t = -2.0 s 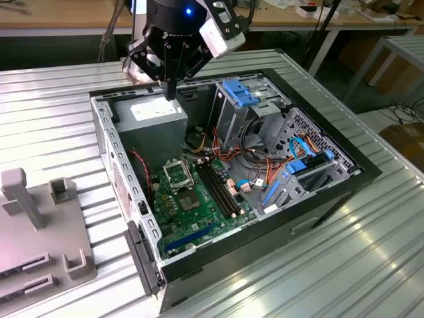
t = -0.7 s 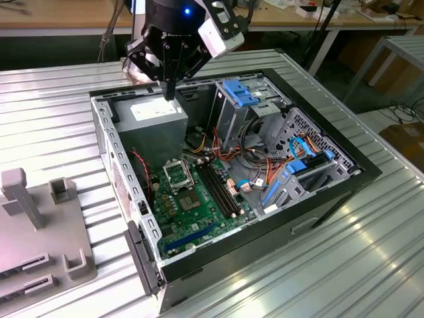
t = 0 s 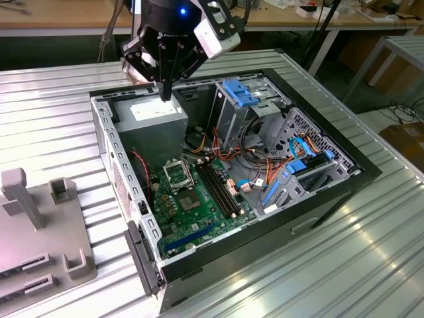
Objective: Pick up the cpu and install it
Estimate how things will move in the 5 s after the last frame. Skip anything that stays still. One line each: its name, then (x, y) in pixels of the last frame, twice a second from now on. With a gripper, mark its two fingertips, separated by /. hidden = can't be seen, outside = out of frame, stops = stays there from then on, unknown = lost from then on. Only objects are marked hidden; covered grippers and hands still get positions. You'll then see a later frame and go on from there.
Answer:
gripper: (167, 97)/(167, 97) (162, 98)/(162, 98) (160, 98)/(160, 98) (159, 99)/(158, 99) (157, 99)/(157, 99) (156, 99)/(156, 99) (155, 99)/(155, 99) (154, 100)/(153, 100) (152, 100)/(152, 100) stops

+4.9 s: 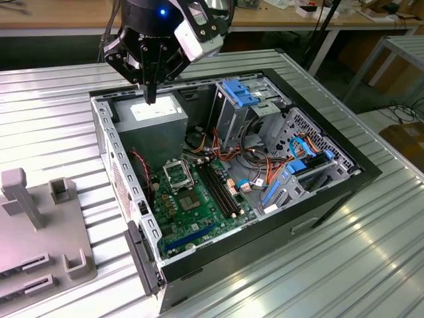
gripper: (150, 100)/(149, 100) (149, 100)/(148, 101) (147, 101)/(147, 101) (146, 101)/(145, 101) (145, 101)/(144, 101) (143, 102)/(143, 102) (142, 102)/(141, 102) (140, 102)/(140, 102) (139, 102)/(138, 102) stops

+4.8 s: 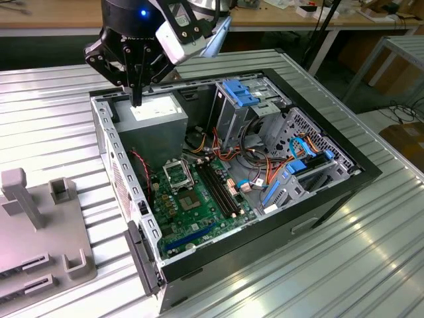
gripper: (136, 103)/(136, 103) (135, 103)/(134, 103) (133, 103)/(132, 104) (131, 104)/(131, 104) (126, 105)/(126, 105) (122, 106)/(122, 106) (121, 107)/(120, 107) (120, 107)/(120, 107) (118, 107)/(118, 107) stops

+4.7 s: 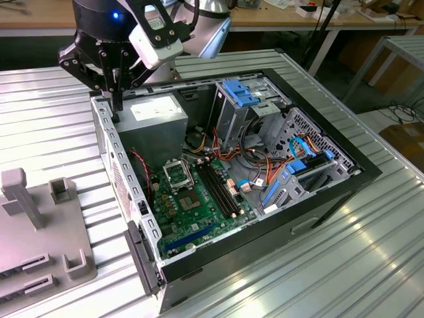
gripper: (117, 107)/(117, 107) (116, 108)/(116, 108) (114, 108)/(114, 108) (112, 108)/(111, 108) (108, 109)/(107, 109) (104, 110)/(104, 110) (101, 110)/(100, 110) (96, 111)/(96, 111) (92, 112)/(92, 112) (88, 112)/(87, 112) (84, 113)/(84, 113)

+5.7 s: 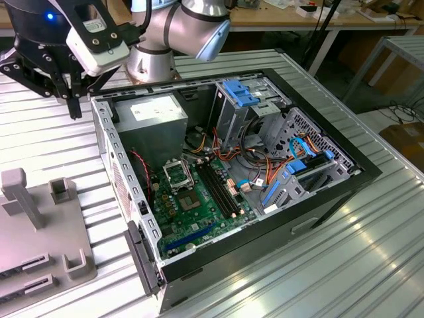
gripper: (76, 114)/(76, 114) (72, 115)/(72, 115) (66, 116)/(65, 116) (62, 117)/(61, 117) (56, 118)/(55, 118) (49, 119)/(49, 119) (43, 120)/(43, 120) (32, 122)/(32, 122) (23, 127)/(22, 127) (15, 131)/(14, 132) (7, 136)/(7, 136)

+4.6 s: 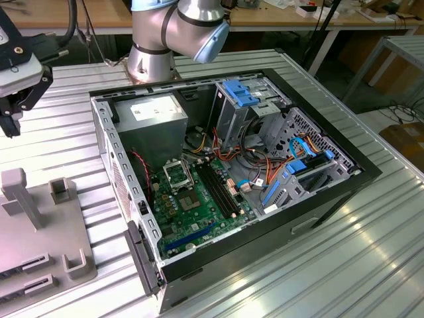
gripper: (13, 132)/(13, 132) (6, 136)/(5, 136) outside outside outside outside outside outside outside stops

